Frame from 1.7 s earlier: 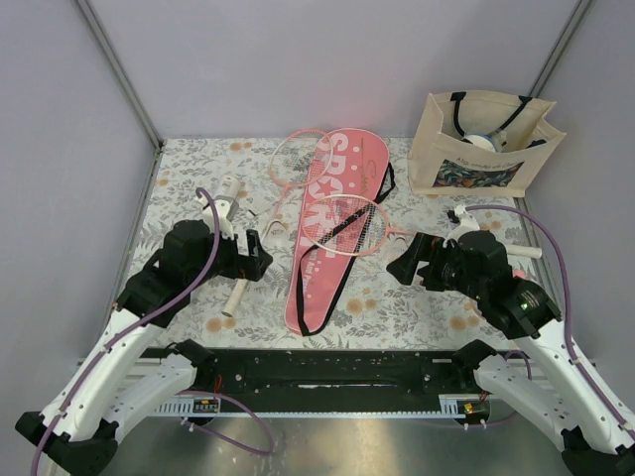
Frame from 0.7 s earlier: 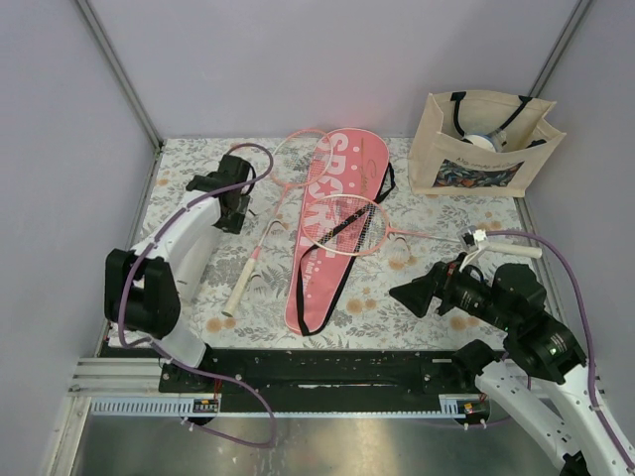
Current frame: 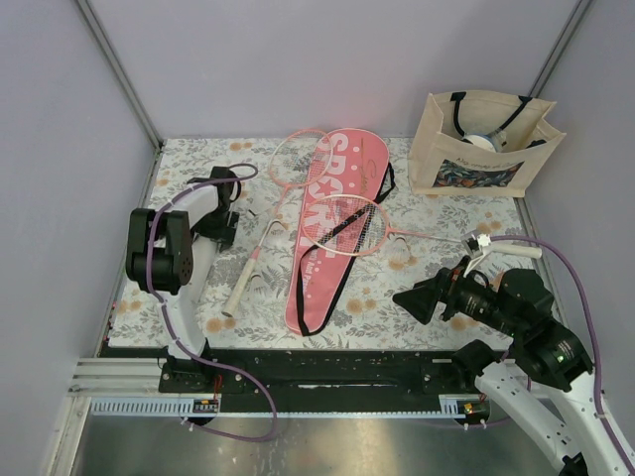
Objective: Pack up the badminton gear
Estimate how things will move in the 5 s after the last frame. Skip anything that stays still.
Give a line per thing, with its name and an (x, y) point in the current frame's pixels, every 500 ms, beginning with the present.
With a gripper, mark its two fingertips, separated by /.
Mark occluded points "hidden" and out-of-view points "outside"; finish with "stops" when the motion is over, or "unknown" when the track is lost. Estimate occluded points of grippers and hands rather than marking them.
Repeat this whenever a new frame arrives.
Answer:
white shuttlecock tube: (206, 241) (207, 211) (219, 204) (236, 209) (245, 214) (247, 220) (249, 228) (244, 231) (235, 231) (225, 228) (217, 227)
clear tube lid: (184, 298) (210, 284) (244, 272) (283, 262) (302, 257) (304, 262) (309, 260) (329, 263) (347, 275) (363, 292) (375, 306)
robot's left gripper: (192, 244)/(218, 250) (198, 227)/(221, 227) (239, 210)/(253, 195) (260, 224)/(259, 202) (254, 223)/(252, 202) (257, 228)/(255, 207) (255, 233)/(253, 211) (264, 248)/(264, 225) (247, 240)/(247, 218) (229, 226)/(235, 206) (228, 244)/(234, 222)
robot's right gripper: (393, 295)/(413, 284) (389, 284)/(408, 277) (364, 250)/(382, 244) (317, 267)/(331, 252) (307, 261)/(317, 252) (308, 252)/(317, 244) (316, 245)/(316, 245) (340, 261)/(340, 261) (363, 264)/(363, 264) (391, 303)/(391, 303) (383, 297)/(396, 298)

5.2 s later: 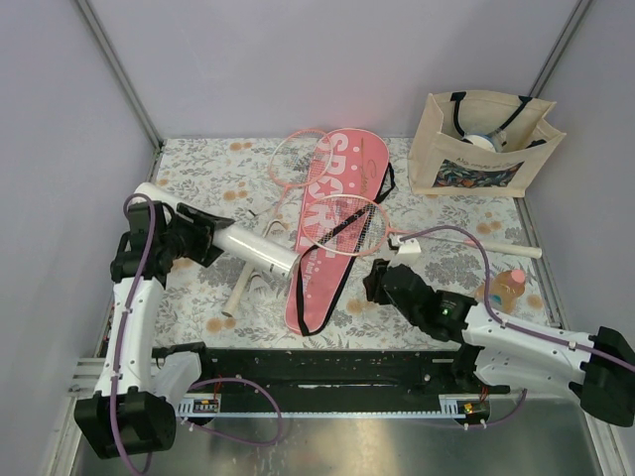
white shuttlecock tube: (217, 230) (195, 211) (177, 203) (171, 206) (179, 211) (204, 214) (220, 220) (225, 224) (226, 225) (226, 222) (223, 218)
white shuttlecock: (259, 284) (259, 284) (259, 284) (259, 284) (275, 273) (301, 270) (293, 265) (292, 258) hidden hidden hidden
robot's left gripper: (226, 244)/(232, 221) (218, 226)/(218, 201) (194, 213)/(192, 188) (188, 217)/(186, 192) (193, 222)/(194, 198) (215, 227)/(218, 204) (227, 232)/(230, 210) (232, 234)/(233, 211) stops
robot's right gripper: (364, 280)/(377, 279) (298, 278)/(312, 268) (266, 283)/(278, 266) (258, 291)/(267, 275) (280, 271)/(280, 271) (317, 263)/(317, 263) (298, 258)/(298, 258) (285, 252)/(294, 241) (292, 255)/(312, 235) (279, 250)/(297, 233) (269, 245)/(295, 222)

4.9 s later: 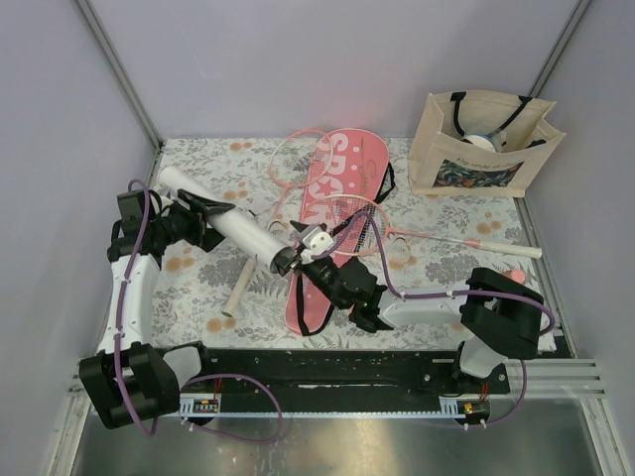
white shuttlecock tube: (226, 220) (213, 210) (197, 198) (188, 188) (185, 175) (184, 170) (188, 175) (197, 184) (216, 194) (237, 207) (240, 211)
white shuttlecock: (277, 231) (277, 231) (277, 231) hidden hidden hidden hidden hidden (316, 241) (304, 248) (300, 240)
robot's left gripper: (233, 229)/(234, 206) (234, 224)/(234, 201) (206, 206)/(199, 182) (203, 199)/(195, 175) (198, 183)/(189, 158) (195, 175)/(186, 150) (198, 183)/(189, 159) (203, 192)/(196, 168) (227, 204)/(225, 180) (242, 216)/(243, 193) (249, 222)/(248, 199)
robot's right gripper: (266, 241)/(290, 221) (289, 271)/(312, 243) (291, 242)/(314, 231) (278, 239)/(295, 226) (286, 237)/(297, 215) (284, 241)/(287, 221) (280, 229)/(280, 226) (302, 219)/(302, 219) (326, 237)/(326, 237) (308, 237)/(308, 237) (289, 239)/(301, 225)

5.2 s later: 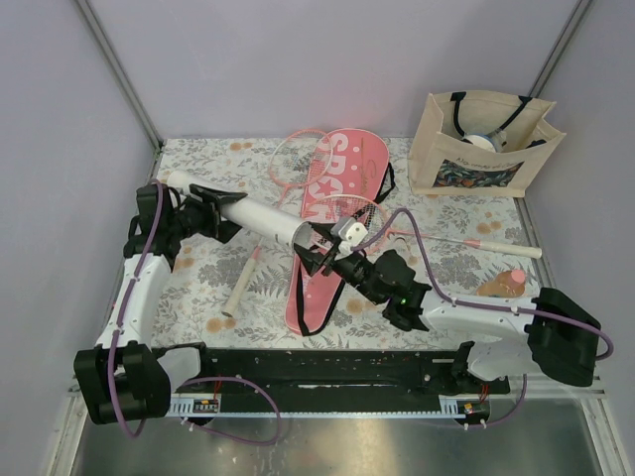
white shuttlecock tube: (238, 208) (243, 213) (247, 221) (249, 218) (240, 226) (238, 237) stops
white shuttlecock: (399, 249) (399, 249) (399, 249) (399, 249) hidden hidden hidden hidden (352, 250) (308, 280) (294, 273)
robot's left gripper: (248, 219)/(246, 196) (251, 222)/(250, 198) (255, 229)/(254, 205) (256, 226)/(254, 203) (242, 235)/(244, 214) (242, 247)/(246, 226) stops
robot's right gripper: (291, 241)/(309, 222) (305, 238)/(330, 219) (285, 238)/(308, 219) (299, 246)/(327, 224) (366, 233)/(395, 229) (390, 252)/(408, 238) (400, 253)/(404, 247) (406, 239)/(406, 239) (361, 247)/(361, 247) (317, 276)/(317, 276) (300, 266)/(300, 266)

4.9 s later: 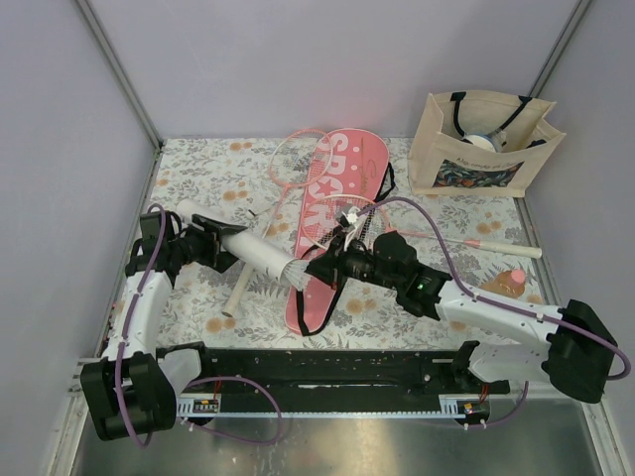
white shuttlecock tube: (238, 241) (237, 243) (237, 245) (239, 244) (242, 241) (249, 238) (277, 246) (299, 257) (305, 260) (345, 234) (374, 239)
white shuttlecock: (295, 274) (291, 271) (296, 272) (296, 273) hidden (298, 270) (308, 297) (312, 320) (300, 300) (323, 246) (359, 226)
robot's left gripper: (244, 251)/(245, 229) (241, 250)/(242, 228) (241, 252)/(242, 230) (244, 252)/(245, 229) (248, 249)/(247, 226) (254, 246)/(253, 223) (280, 253)/(282, 230) (305, 264)/(309, 243) (308, 268)/(314, 237) (284, 241)/(297, 215) (231, 211)/(258, 204)
robot's right gripper: (302, 266)/(302, 266) (286, 265)/(289, 263) (296, 268)/(318, 257) (296, 267)/(317, 255) (281, 259)/(302, 246) (329, 290)/(349, 254) (310, 286)/(320, 245) (294, 289)/(297, 252) (293, 281)/(297, 249) (323, 246)/(339, 216) (353, 241)/(375, 216)

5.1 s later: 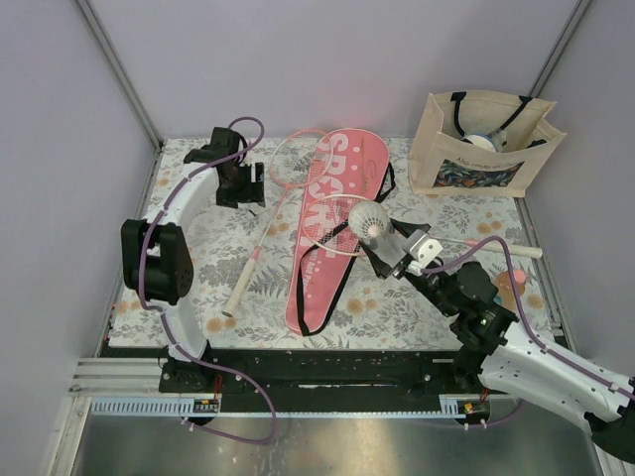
white shuttlecock tube: (383, 241) (383, 243) (381, 244) (377, 245) (374, 246) stops
white shuttlecock: (369, 220) (370, 223) (367, 226) (364, 227) (359, 230) (350, 235) (346, 237) hidden hidden hidden hidden
white shuttlecock: (255, 207) (255, 207) (253, 207) (248, 208) (255, 205) (292, 195) (313, 203) (344, 227) (351, 234) (349, 232) (346, 231)
robot's left gripper: (238, 206)/(263, 205) (240, 194)/(264, 194) (239, 199)/(261, 198) (241, 207)/(244, 207) (236, 190)/(236, 190) (275, 178)/(275, 178) (300, 196)/(300, 196) (333, 223)/(333, 223) (341, 229)/(341, 229) (348, 232)/(348, 232) (332, 233)/(349, 238)
robot's right gripper: (360, 241)/(384, 217) (362, 245)/(385, 222) (359, 248)/(381, 224) (356, 250)/(377, 226) (355, 256)/(375, 231) (358, 258)/(377, 233) (357, 257)/(376, 233) (358, 255)/(377, 231) (358, 255)/(377, 231) (357, 256)/(376, 231) (358, 260)/(376, 236)

